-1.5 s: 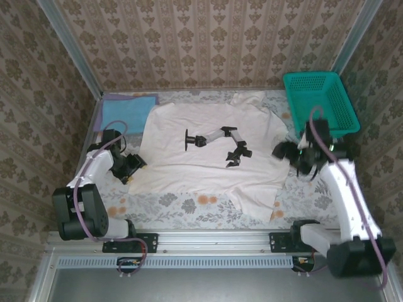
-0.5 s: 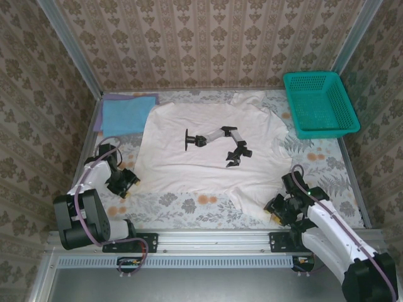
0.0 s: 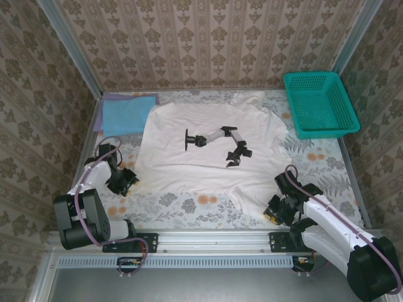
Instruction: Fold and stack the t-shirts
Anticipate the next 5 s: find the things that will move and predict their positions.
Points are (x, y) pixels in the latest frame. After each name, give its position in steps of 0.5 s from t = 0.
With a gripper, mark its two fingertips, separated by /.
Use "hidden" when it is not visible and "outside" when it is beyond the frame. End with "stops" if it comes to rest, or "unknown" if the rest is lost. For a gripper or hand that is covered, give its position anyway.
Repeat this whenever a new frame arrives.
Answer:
white t-shirt with robot arm print: (216, 152) (216, 152) (216, 152) (216, 152) (216, 152) (215, 152) (216, 150) (216, 143) (215, 140) stops
robot's left gripper: (130, 191)/(135, 185) (128, 192)/(135, 186) (128, 193)/(133, 189) (129, 194)/(133, 190) (132, 191)/(132, 191) (130, 192)/(130, 192) (129, 191)/(129, 191) (134, 155)/(134, 155) (136, 151)/(136, 151) (129, 150)/(139, 139) (152, 159)/(159, 155)
robot's right gripper: (266, 216)/(270, 219) (269, 216)/(269, 216) (269, 216)/(269, 217) (268, 214)/(268, 215) (267, 201)/(267, 201) (278, 200)/(279, 201) (282, 206)/(283, 207) (271, 161)/(271, 161) (270, 137)/(271, 138) (266, 128)/(277, 134) (268, 174)/(269, 174)

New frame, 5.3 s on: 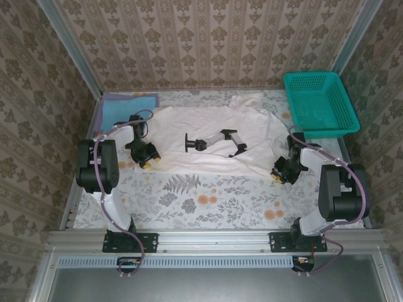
white t-shirt with robot arm print: (215, 139) (219, 144) (221, 157) (221, 157) (221, 157) (221, 157) (221, 157) (221, 157) (221, 157) (220, 157) (217, 157)
robot's left gripper: (150, 166)/(157, 162) (149, 173)/(157, 169) (138, 188)/(149, 182) (151, 150)/(162, 144) (175, 170)/(184, 169) (174, 177)/(183, 176) (173, 177)/(183, 176) (173, 177)/(183, 177) (173, 177)/(183, 178) (172, 177)/(184, 178) (163, 166)/(179, 166)
robot's right gripper: (274, 177)/(276, 179) (284, 176)/(289, 183) (287, 185)/(295, 197) (274, 173)/(282, 181) (258, 179)/(263, 183) (256, 179)/(261, 183) (255, 178)/(261, 182) (256, 179)/(259, 181) (257, 177)/(258, 177) (248, 157)/(251, 160) (245, 144)/(256, 152)

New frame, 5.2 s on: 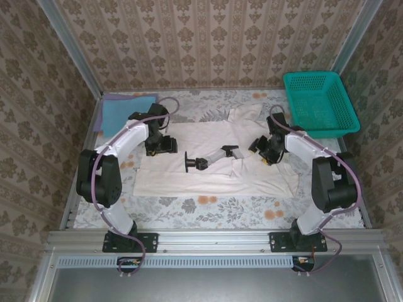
white t-shirt with robot arm print: (217, 157) (217, 157) (222, 169) (220, 173) stops
robot's left gripper: (158, 154)/(173, 153) (157, 179)/(171, 177) (162, 194)/(176, 192) (153, 183)/(170, 177) (136, 157)/(149, 149) (137, 155)/(147, 148) (137, 154)/(140, 152) (137, 153)/(141, 152) (138, 153)/(141, 151) (137, 153)/(141, 151) (136, 151)/(146, 146)
robot's right gripper: (251, 152)/(261, 160) (258, 178)/(266, 184) (260, 191)/(269, 199) (261, 180)/(273, 188) (263, 150)/(272, 155) (264, 130)/(271, 132) (257, 115)/(266, 117) (253, 118)/(260, 119) (254, 119)/(254, 119) (240, 103)/(241, 103) (247, 102)/(259, 103)

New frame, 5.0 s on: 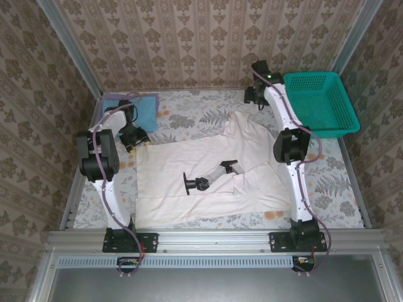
robot's left gripper: (136, 150)/(146, 145) (182, 119)/(193, 114) (216, 116)/(225, 113) (219, 120)/(228, 118) (224, 122)/(232, 121) (226, 124)/(227, 123) (216, 124)/(216, 124) (202, 121)/(211, 119) (148, 129)/(159, 123) (129, 154)/(139, 147) (132, 154)/(141, 146)
robot's right gripper: (249, 101)/(262, 102) (264, 119)/(275, 123) (269, 142)/(278, 146) (266, 147)/(275, 152) (267, 147)/(275, 152) (269, 148)/(277, 153) (271, 154)/(279, 159) (272, 151)/(284, 159) (263, 119)/(274, 127) (236, 97)/(246, 101) (235, 105)/(243, 107)

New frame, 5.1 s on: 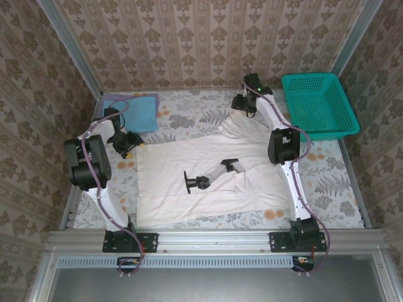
white t-shirt with robot arm print: (218, 173) (218, 173) (218, 173) (218, 173) (218, 173) (218, 173) (219, 173) (219, 173) (219, 178) (219, 184) (219, 185)
robot's left gripper: (132, 155)/(141, 147) (132, 151)/(141, 143) (132, 150)/(140, 144) (135, 150)/(141, 146) (134, 148)/(140, 145) (138, 146)/(138, 146) (139, 143)/(139, 143) (141, 148)/(141, 148) (137, 156)/(137, 156) (137, 172)/(137, 172) (134, 182)/(137, 179)
robot's right gripper: (235, 106)/(243, 108) (237, 107)/(243, 108) (241, 109)/(242, 109) (241, 108)/(241, 109) (239, 107)/(240, 107) (240, 106)/(240, 106) (243, 100)/(243, 100) (253, 110)/(253, 110) (269, 133)/(270, 133) (275, 152)/(275, 152) (280, 173)/(288, 179)

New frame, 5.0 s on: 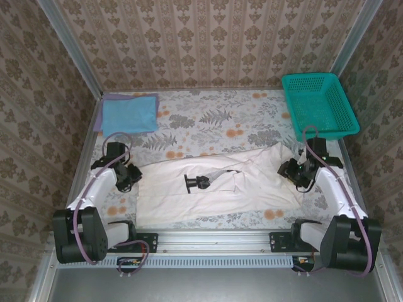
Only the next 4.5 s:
white t-shirt with robot arm print: (219, 185) (219, 185) (216, 184) (210, 182) (206, 181) stops
robot's left gripper: (134, 181)/(137, 179) (144, 158)/(150, 155) (149, 166)/(155, 162) (137, 168)/(143, 162) (132, 153)/(148, 143) (171, 158)/(182, 155) (172, 158)/(183, 155) (171, 158)/(182, 155) (171, 158)/(182, 155) (175, 151)/(188, 150)
robot's right gripper: (280, 173)/(287, 178) (278, 158)/(283, 161) (264, 148)/(272, 151) (267, 143)/(279, 149) (260, 132)/(273, 138) (234, 154)/(242, 156) (231, 155)/(236, 156) (233, 161)/(235, 161) (225, 186)/(235, 189) (256, 164)/(265, 173)

